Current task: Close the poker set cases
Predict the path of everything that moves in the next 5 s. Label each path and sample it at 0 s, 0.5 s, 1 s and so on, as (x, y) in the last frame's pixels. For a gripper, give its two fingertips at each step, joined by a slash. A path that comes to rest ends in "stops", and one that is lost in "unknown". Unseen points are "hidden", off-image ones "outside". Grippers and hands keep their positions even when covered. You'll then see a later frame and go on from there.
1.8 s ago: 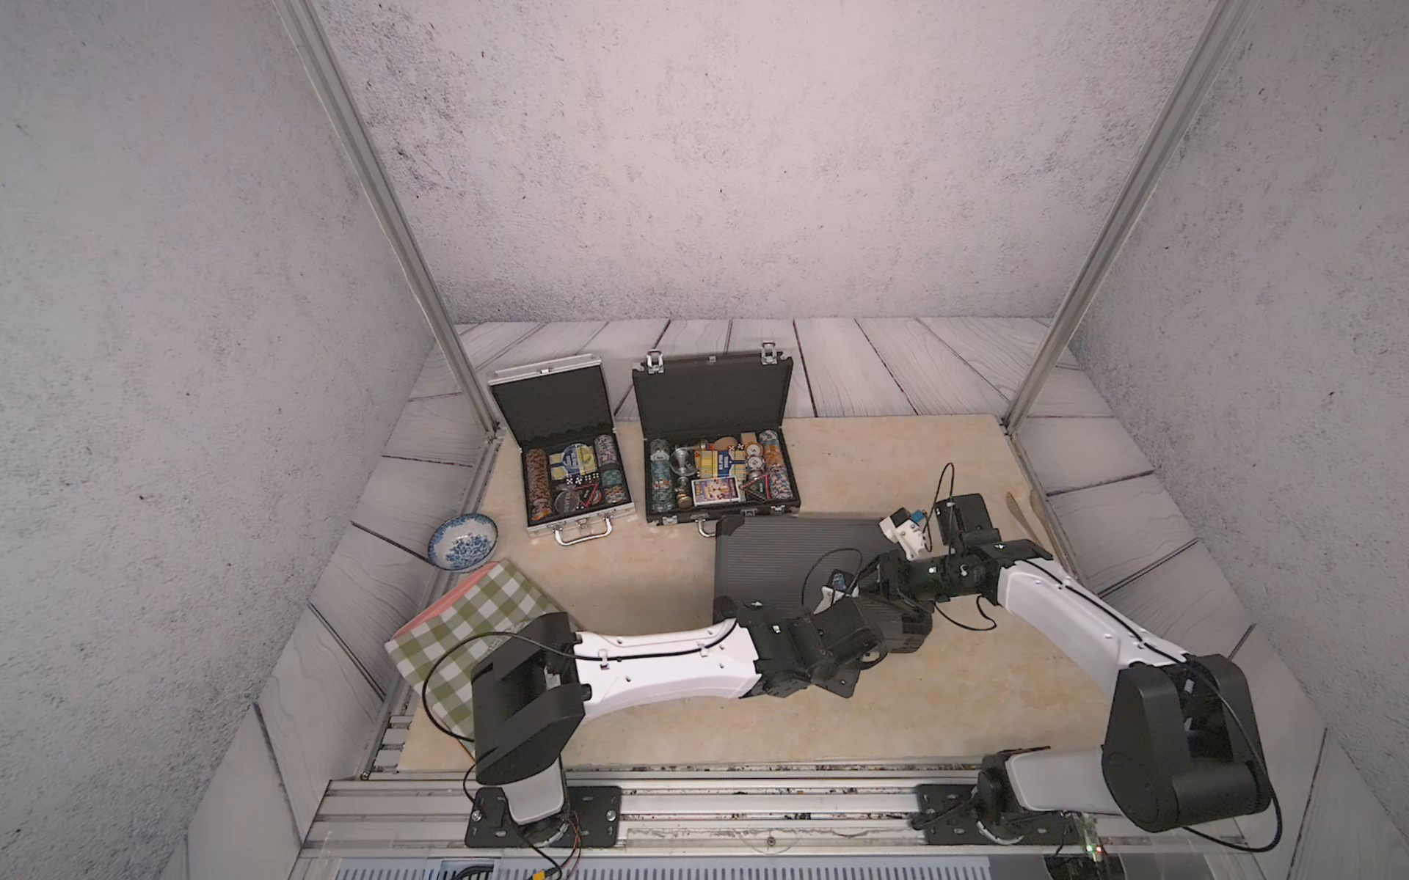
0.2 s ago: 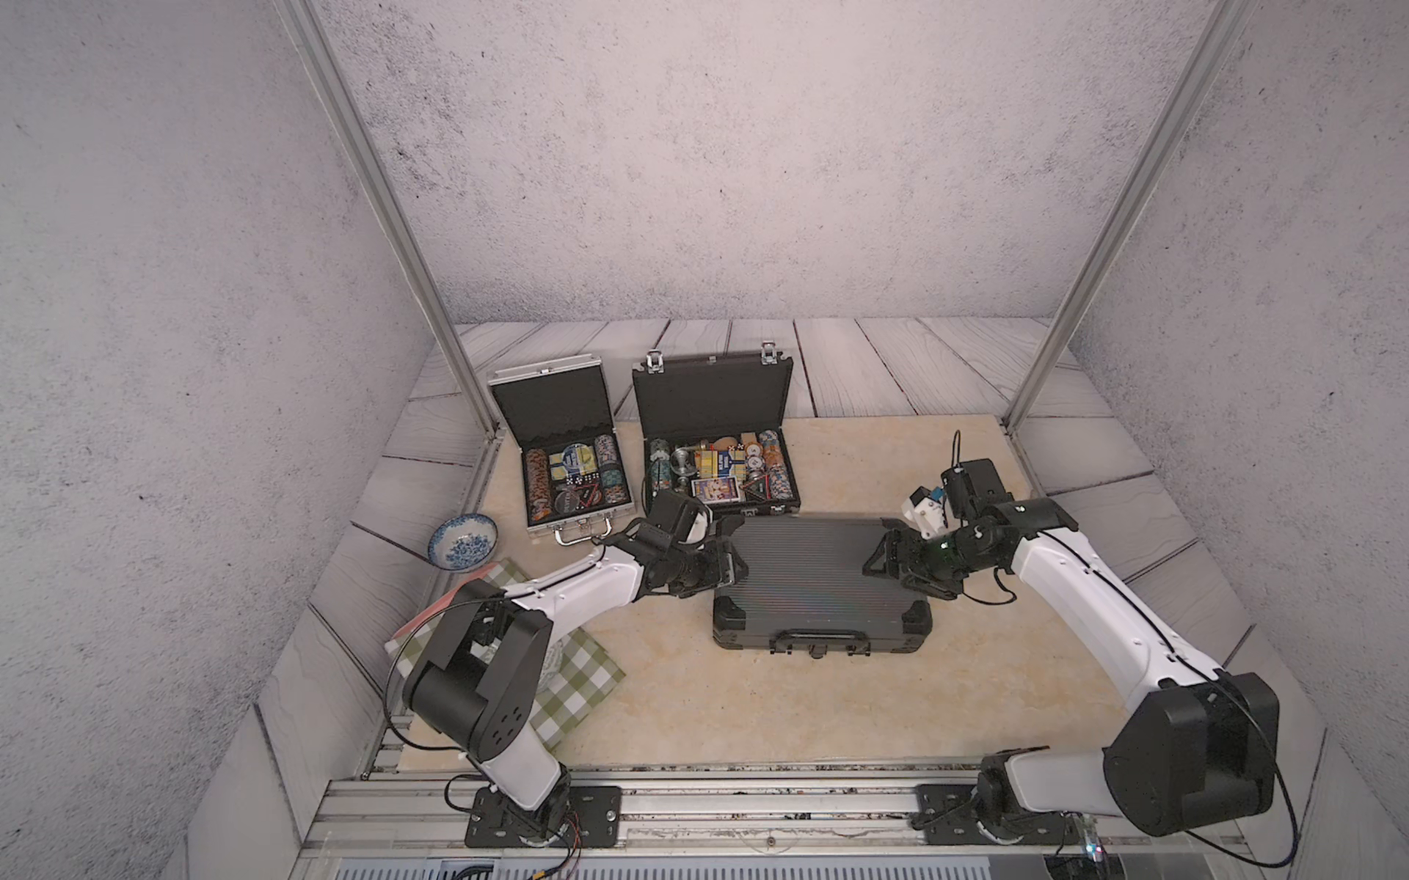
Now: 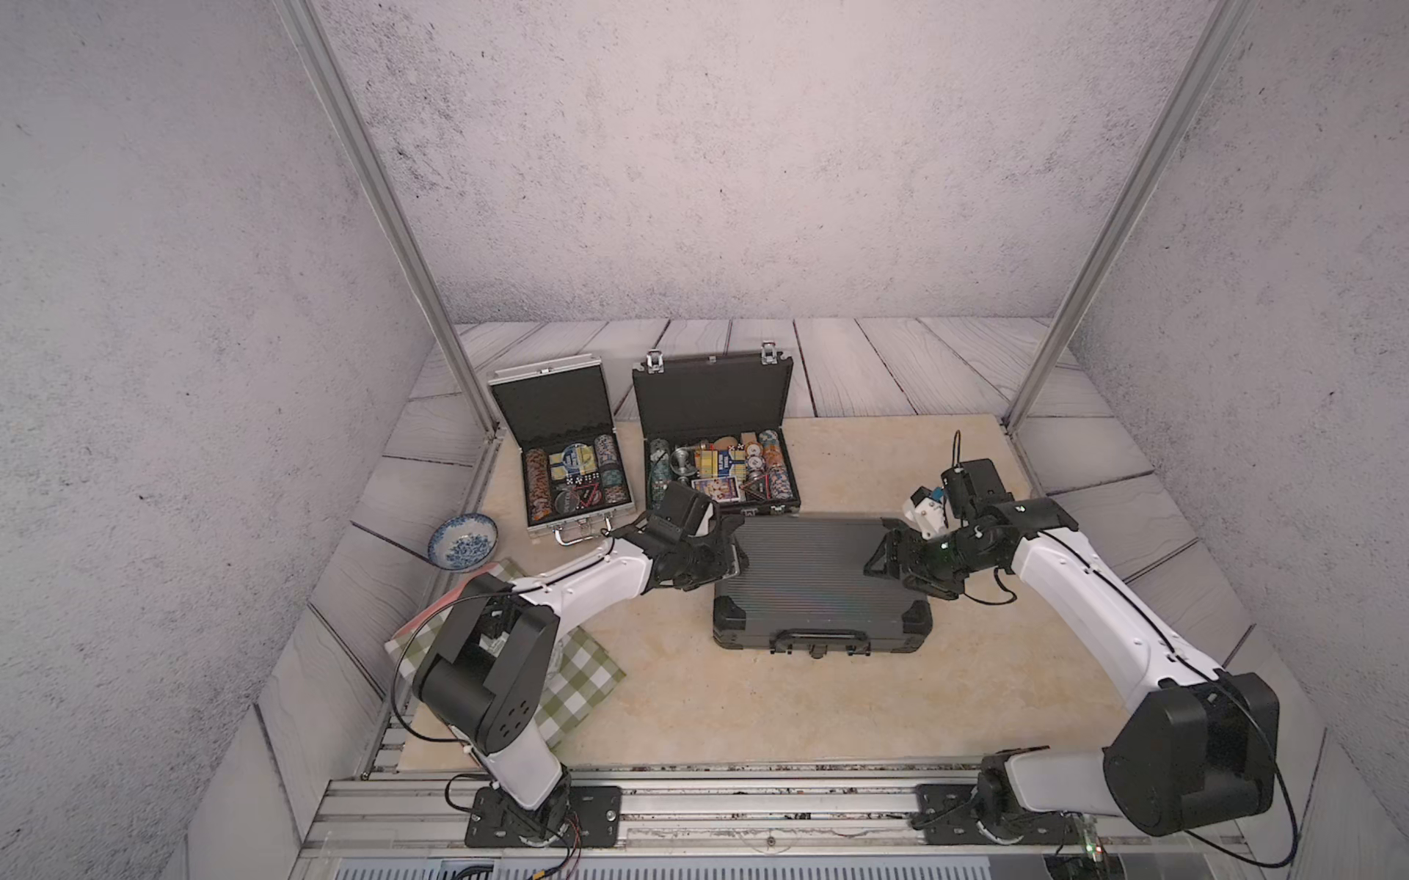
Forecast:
large dark gray poker case: (821, 583) (907, 592) (914, 594) (914, 594) (912, 590) (907, 568) (902, 546) stops
robot's left gripper: (724, 577)/(752, 568) (803, 576)/(825, 572) (809, 582)/(831, 576) (756, 582)/(787, 575) (718, 577)/(751, 570) (705, 577)/(738, 571) (690, 576)/(723, 569) (719, 577)/(752, 573) (692, 577)/(725, 571) (668, 586)/(703, 580) (662, 590)/(696, 583)
robot's right gripper: (866, 570)/(901, 584) (914, 584)/(955, 606) (925, 586)/(967, 616) (919, 605)/(949, 653) (916, 618)/(940, 671) (914, 614)/(931, 658) (917, 563)/(925, 601) (932, 552)/(958, 593) (845, 528)/(893, 532) (802, 548)/(847, 534) (809, 555)/(852, 541)

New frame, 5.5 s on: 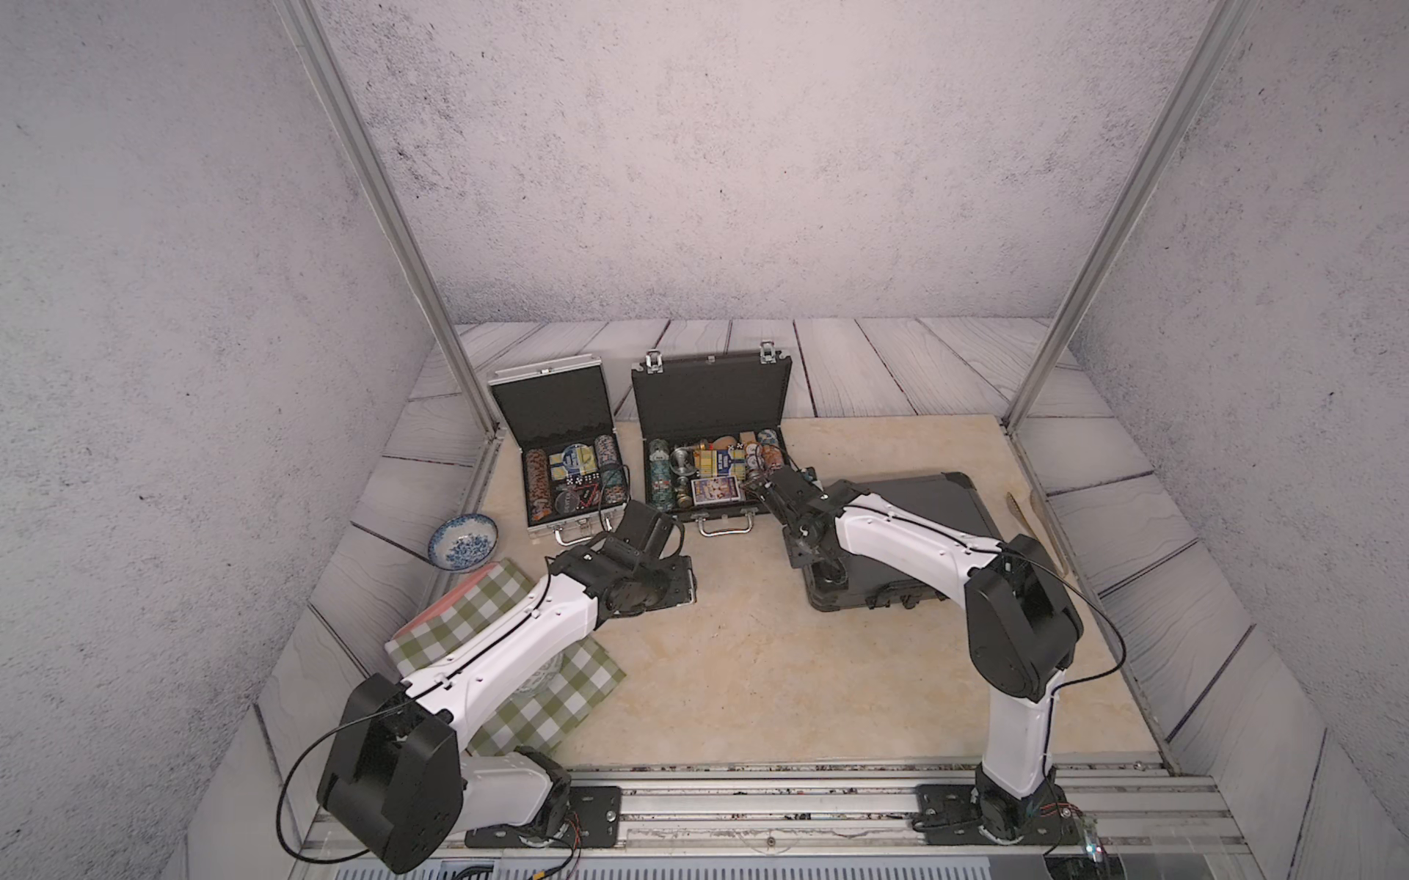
robot's left gripper: (659, 590)/(694, 584) (722, 564)/(755, 560) (782, 537)/(809, 530) (805, 531)/(826, 525) (806, 531)/(826, 524) (805, 531)/(825, 524) (807, 531)/(828, 526) (808, 531)/(827, 526) (808, 532)/(827, 527) (808, 534)/(827, 529) (833, 522)/(850, 517)
robot's right gripper: (812, 549)/(852, 540) (837, 527)/(882, 528) (927, 529)/(974, 546) (932, 530)/(977, 548) (951, 525)/(993, 547) (985, 523)/(1028, 548) (963, 515)/(997, 539) (967, 515)/(997, 539) (973, 521)/(1002, 546) (976, 523)/(1000, 549) (997, 520)/(1021, 546)

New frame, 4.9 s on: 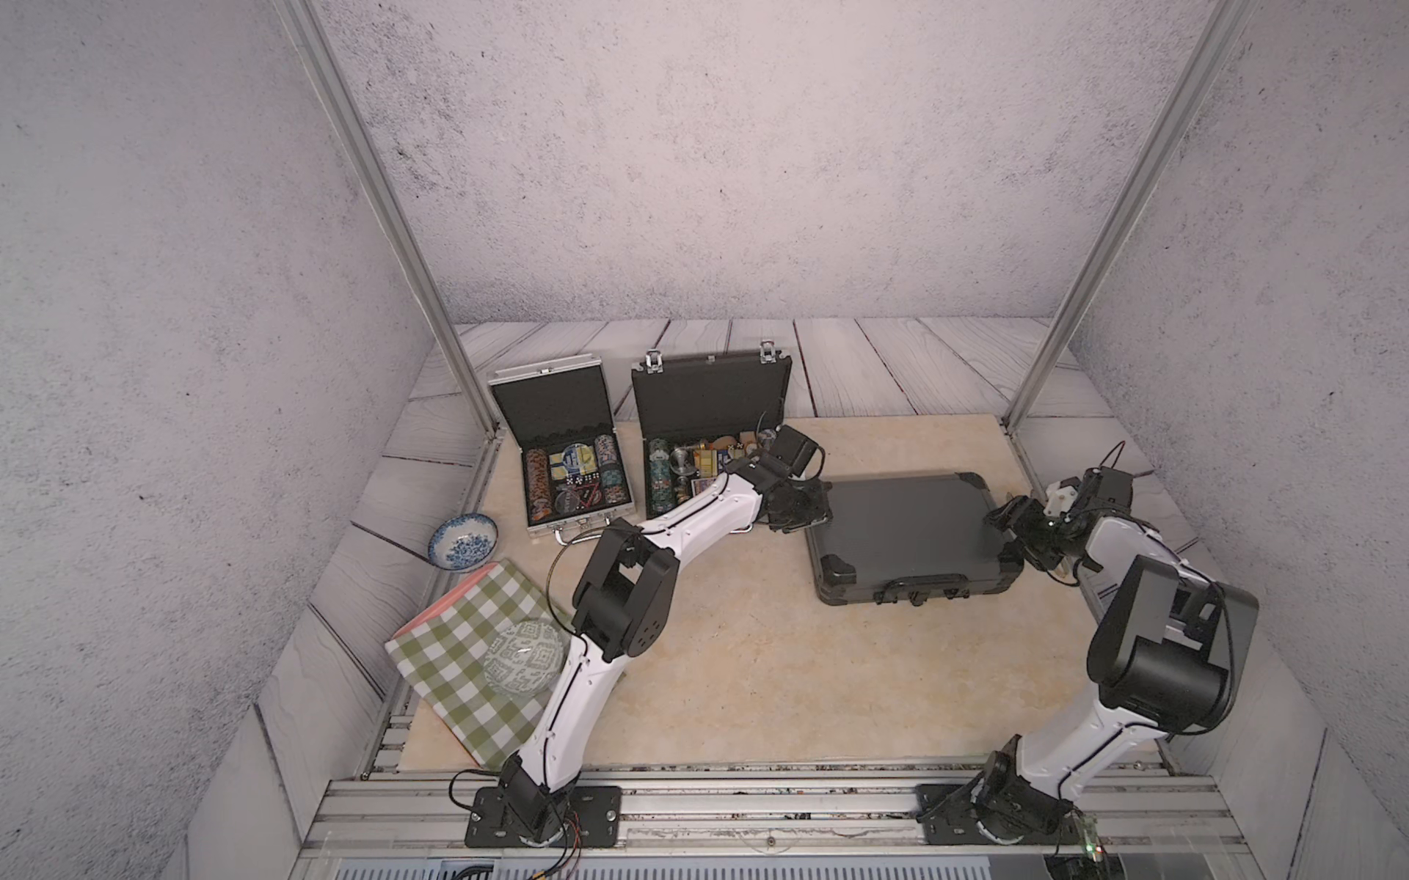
large dark gray poker case: (911, 537) (920, 537) (928, 537) (931, 537) (931, 537) (931, 537) (923, 516) (914, 493) (909, 482) stops
robot's left gripper: (818, 529)/(836, 525) (838, 530)/(859, 527) (832, 560)/(865, 566) (741, 589)/(775, 597) (726, 577)/(762, 584) (716, 571)/(753, 579) (702, 558)/(740, 564) (696, 549)/(733, 553) (683, 548)/(719, 551) stops
robot's right gripper: (983, 519)/(1006, 545) (1004, 519)/(1030, 545) (994, 516)/(1026, 548) (928, 558)/(959, 593) (931, 558)/(954, 599) (927, 550)/(945, 591) (927, 549)/(940, 590) (912, 499)/(919, 533) (912, 498)/(920, 530) stops

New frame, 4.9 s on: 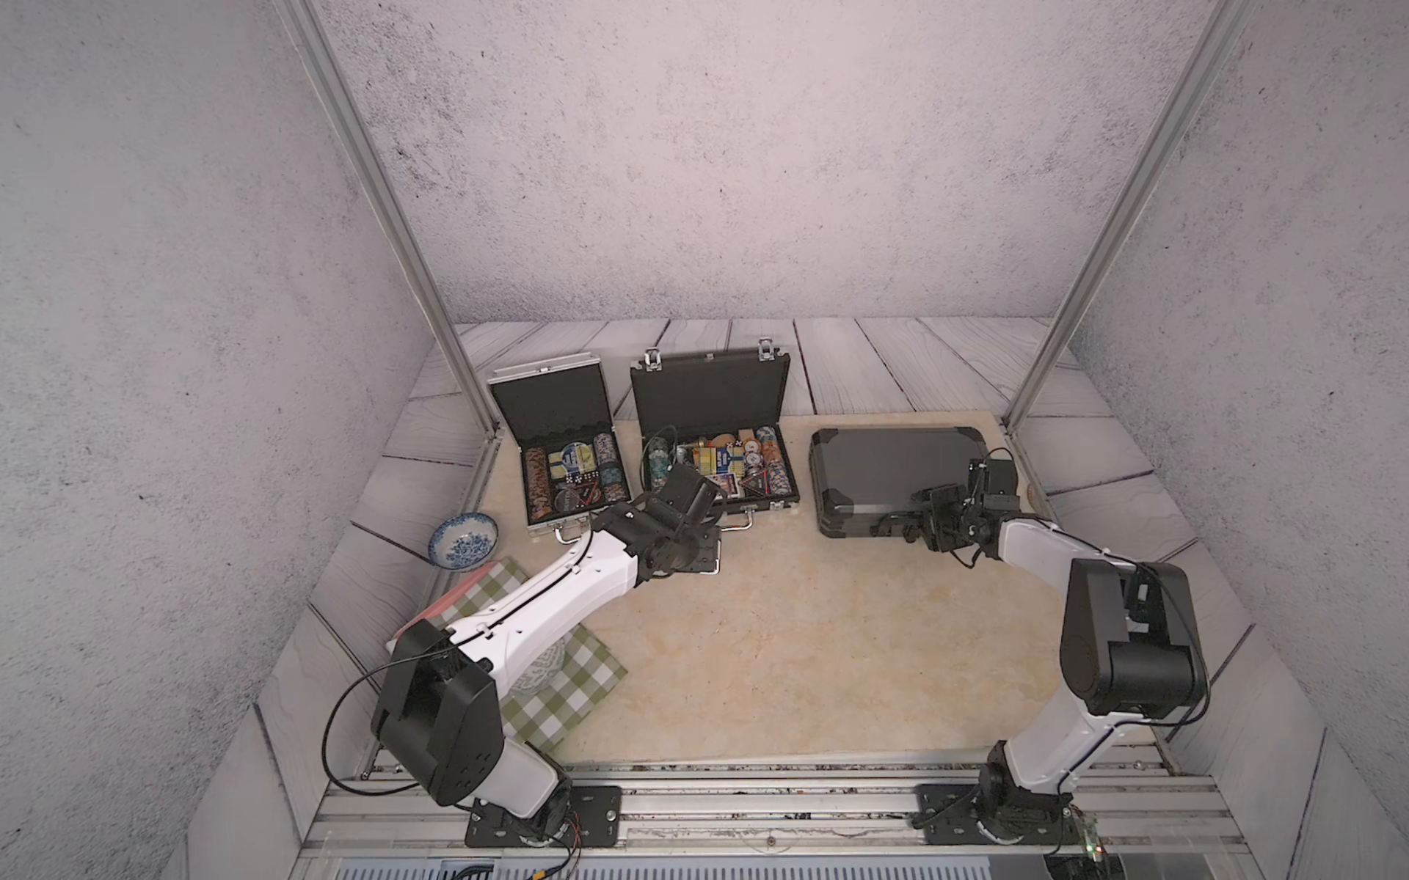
medium black poker case with silver latches: (718, 440) (718, 440) (718, 440) (718, 440) (718, 440) (718, 440) (718, 440) (718, 445) (719, 467) (720, 490) (738, 543)
robot's left gripper: (676, 549)/(713, 550) (677, 550)/(713, 552) (658, 534)/(692, 531) (639, 524)/(663, 514) (641, 511)/(654, 505) (645, 510)/(655, 506) (645, 511)/(651, 509) (648, 511)/(651, 511) (644, 541)/(647, 540) (658, 572)/(660, 572) (658, 634)/(661, 634)
robot's right gripper: (912, 501)/(917, 531) (912, 475)/(915, 502) (907, 472)/(923, 501) (864, 492)/(889, 509) (830, 524)/(855, 537) (826, 525)/(850, 538) (825, 524)/(849, 537) (824, 525)/(848, 538) (830, 529)/(857, 542) (838, 536)/(867, 547) (841, 541)/(870, 552)

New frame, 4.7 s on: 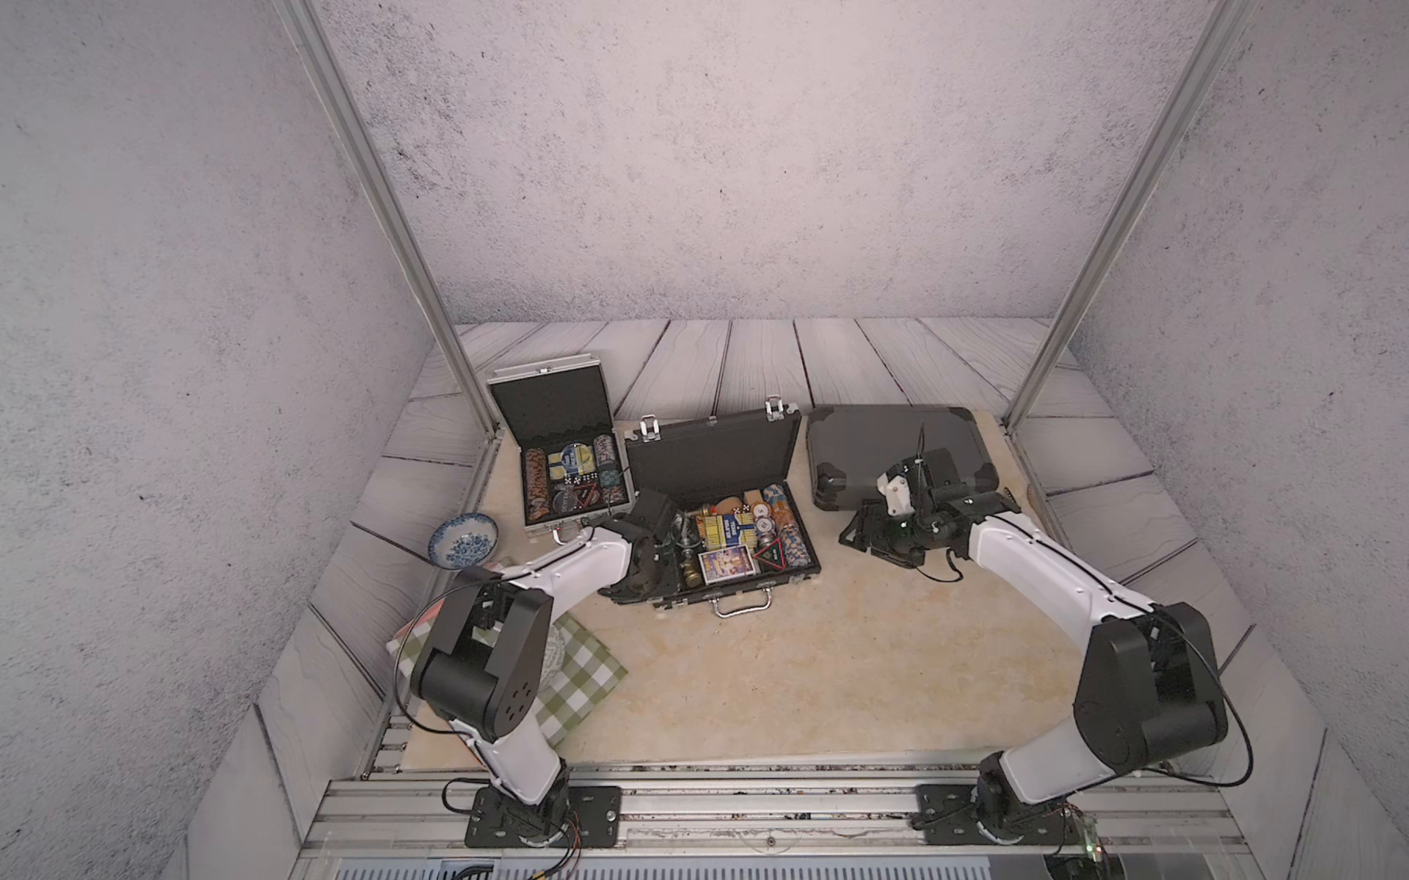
medium black poker case with silver latches: (724, 510) (746, 565) (751, 570) (751, 570) (751, 570) (751, 571) (751, 573) (751, 576) (752, 587) stops
robot's left gripper: (654, 595)/(657, 595) (664, 651)/(666, 651) (663, 643)/(676, 642) (633, 588)/(651, 581) (618, 528)/(635, 514) (639, 484)/(653, 470) (649, 488)/(663, 477) (643, 503)/(659, 493) (619, 510)/(637, 501) (615, 520)/(634, 513) (654, 557)/(673, 553)
robot's right gripper: (840, 538)/(869, 549) (842, 542)/(871, 553) (841, 542)/(871, 553) (841, 543)/(871, 553) (838, 560)/(866, 573) (830, 559)/(847, 575) (822, 510)/(833, 527) (822, 518)/(833, 536) (834, 557)/(847, 576) (843, 597)/(860, 614) (848, 621)/(870, 634)

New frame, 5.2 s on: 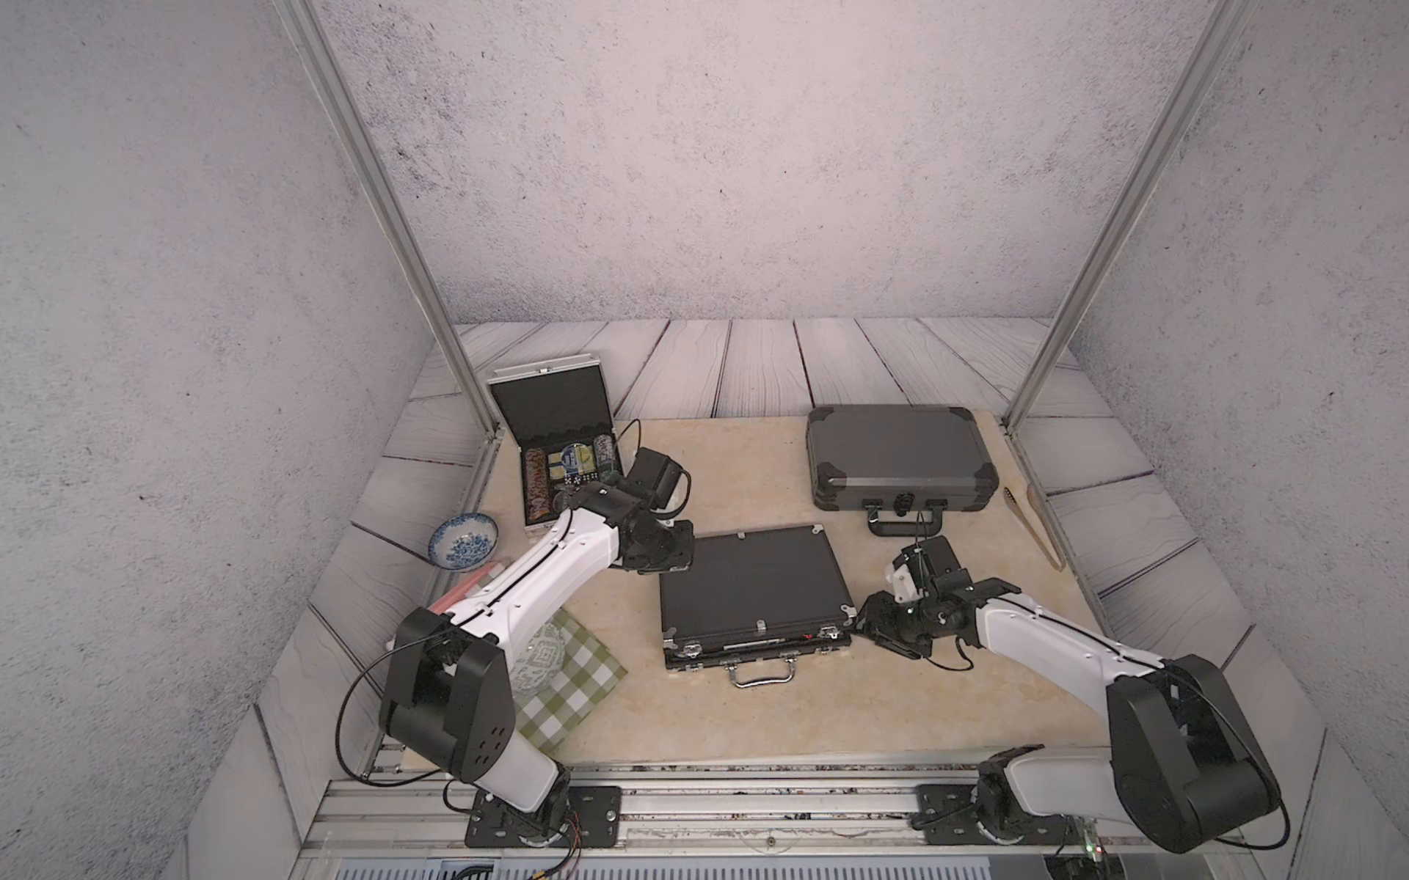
robot's left gripper: (672, 562)/(692, 560) (753, 588)/(770, 592) (753, 619)/(769, 625) (755, 618)/(770, 623) (754, 617)/(769, 621) (754, 616)/(769, 620) (747, 609)/(762, 613) stops
robot's right gripper: (850, 627)/(874, 639) (853, 637)/(884, 651) (856, 642)/(888, 656) (853, 635)/(878, 647) (825, 629)/(838, 634) (825, 658)/(837, 663) (817, 651)/(833, 658) (824, 639)/(838, 645) (814, 649)/(820, 652) (803, 646)/(821, 657) (829, 621)/(852, 658)

